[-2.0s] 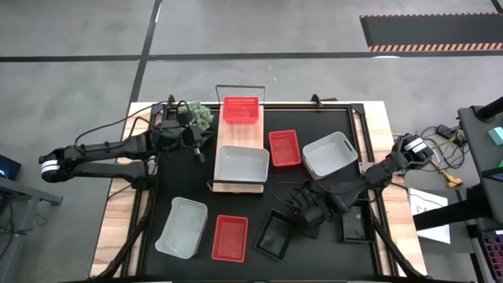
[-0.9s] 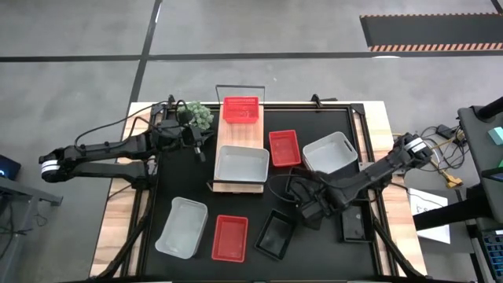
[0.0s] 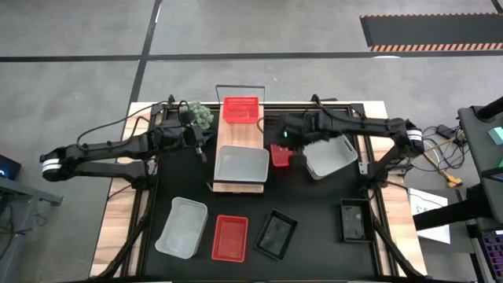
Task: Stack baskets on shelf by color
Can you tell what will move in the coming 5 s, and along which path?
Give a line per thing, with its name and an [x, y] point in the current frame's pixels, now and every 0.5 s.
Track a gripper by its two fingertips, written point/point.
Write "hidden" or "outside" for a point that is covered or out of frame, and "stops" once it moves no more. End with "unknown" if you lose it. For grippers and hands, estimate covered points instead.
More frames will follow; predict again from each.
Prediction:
black basket: [277, 132] [270, 124] [271, 127] [271, 128] [270, 129] [270, 130] [267, 131] [263, 132] [259, 133] [258, 133] [250, 134]
robot's left gripper: [217, 132]/[217, 132] [222, 133]/[222, 133] [225, 132]/[225, 132] [227, 134]/[227, 134] [231, 129]/[231, 129] [230, 137]/[230, 137] [226, 139]/[226, 139] [224, 139]/[224, 139] [227, 135]/[227, 135] stops
robot's right gripper: [285, 143]/[285, 143] [275, 136]/[275, 136] [275, 140]/[275, 140] [275, 141]/[275, 141] [275, 141]/[275, 141] [274, 142]/[274, 142] [271, 144]/[271, 144] [265, 145]/[265, 145] [263, 141]/[263, 136] [286, 131]/[286, 130] [272, 127]/[272, 127]

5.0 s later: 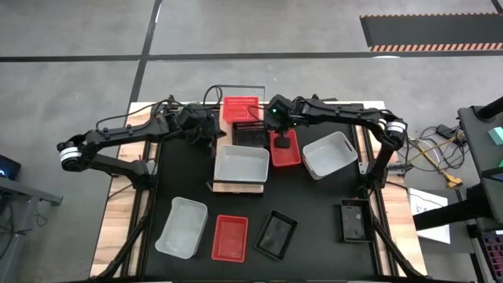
black basket: [250, 134] [250, 134] [248, 136] [248, 136] [243, 137] stops
robot's left gripper: [227, 134]/[227, 134] [227, 131]/[227, 131] [227, 132]/[227, 132] [226, 133]/[226, 133] [226, 133]/[226, 133] [217, 133]/[217, 133] [213, 135]/[213, 135] [209, 150]/[209, 150] [213, 188]/[213, 188] [196, 243]/[196, 243] [166, 265]/[166, 265]
robot's right gripper: [272, 127]/[272, 127] [275, 124]/[275, 124] [262, 130]/[262, 130] [272, 133]/[272, 133] [263, 135]/[263, 135] [260, 135]/[260, 135] [259, 135]/[259, 135] [271, 133]/[271, 133] [281, 143]/[281, 143] [285, 145]/[285, 145] [284, 147]/[284, 147]

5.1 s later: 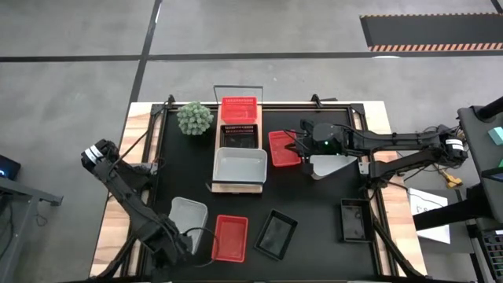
grey basket: [182, 228] [182, 228] [182, 228] [179, 227] [173, 222] [174, 204] [182, 177] [195, 135] [220, 120] [236, 120] [240, 121]
robot's left gripper: [163, 264]/[162, 265] [164, 251]/[161, 264] [172, 253]/[168, 267] [177, 252]/[177, 253] [177, 251]/[177, 251] [180, 226]/[180, 226] [188, 190]/[188, 190] [200, 138]/[200, 138] [236, 138]/[236, 138] [252, 142]/[252, 142] [256, 142]/[256, 142]
robot's right gripper: [284, 147]/[284, 147] [284, 147]/[284, 147] [284, 147]/[284, 147] [284, 147]/[284, 147] [284, 147]/[284, 147] [284, 147]/[284, 147] [284, 147]/[284, 147] [283, 147]/[283, 147] [281, 141]/[281, 134] [274, 144]/[271, 130] [263, 145]/[258, 132]

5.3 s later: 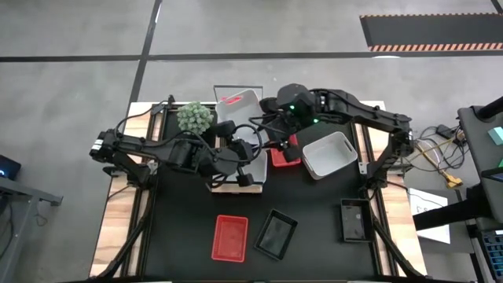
grey basket: [242, 121] [237, 118] [238, 126] [242, 128] [245, 139] [243, 150] [240, 154] [238, 156] [238, 159] stops
robot's left gripper: [258, 145]/[258, 145] [259, 148]/[259, 148] [261, 152]/[262, 161] [259, 151]/[259, 164] [236, 143]/[236, 156] [221, 138]/[221, 151] [214, 134]/[215, 148] stops
robot's right gripper: [260, 147]/[255, 134] [258, 144]/[258, 144] [265, 146]/[265, 146] [270, 142]/[270, 142] [275, 141]/[275, 141] [269, 152]/[269, 152] [265, 154]/[265, 154] [264, 155]/[264, 155] [264, 158]/[264, 158] stops

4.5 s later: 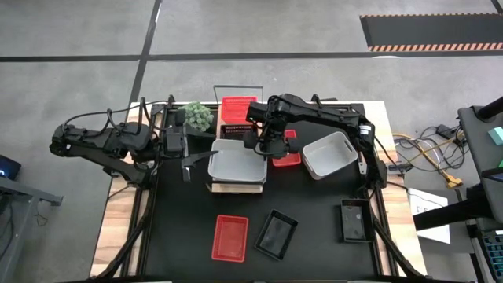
robot's left gripper: [216, 136]/[217, 149] [216, 136]/[217, 149] [216, 136]/[217, 149] [217, 137]/[218, 150] [218, 138]/[220, 151] [220, 139]/[221, 152] [220, 139]/[221, 152] [216, 149]/[218, 155] [204, 149]/[204, 150] [209, 157]/[209, 157] [213, 160]/[213, 160]
robot's right gripper: [264, 161]/[264, 161] [263, 160]/[263, 160] [265, 161]/[262, 160] [264, 161]/[258, 159] [262, 158]/[259, 157] [262, 161]/[262, 161] [264, 162]/[260, 161] [272, 156]/[271, 155] [283, 161]/[283, 161] [279, 156]/[279, 156] [268, 155]/[268, 155]

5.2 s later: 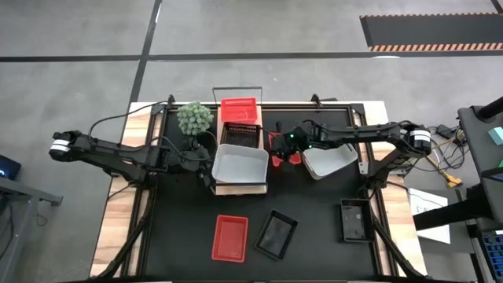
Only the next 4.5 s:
robot's left gripper: [216, 163]/[216, 163] [218, 172]/[218, 172] [217, 174]/[217, 174] [214, 173]/[214, 173] [209, 153]/[209, 153] [204, 143]/[204, 143] stops
robot's right gripper: [266, 154]/[266, 154] [264, 149]/[264, 149] [264, 152]/[264, 152] [268, 149]/[268, 149] [278, 145]/[279, 142] [287, 167]/[287, 162] [283, 168]/[282, 164] stops

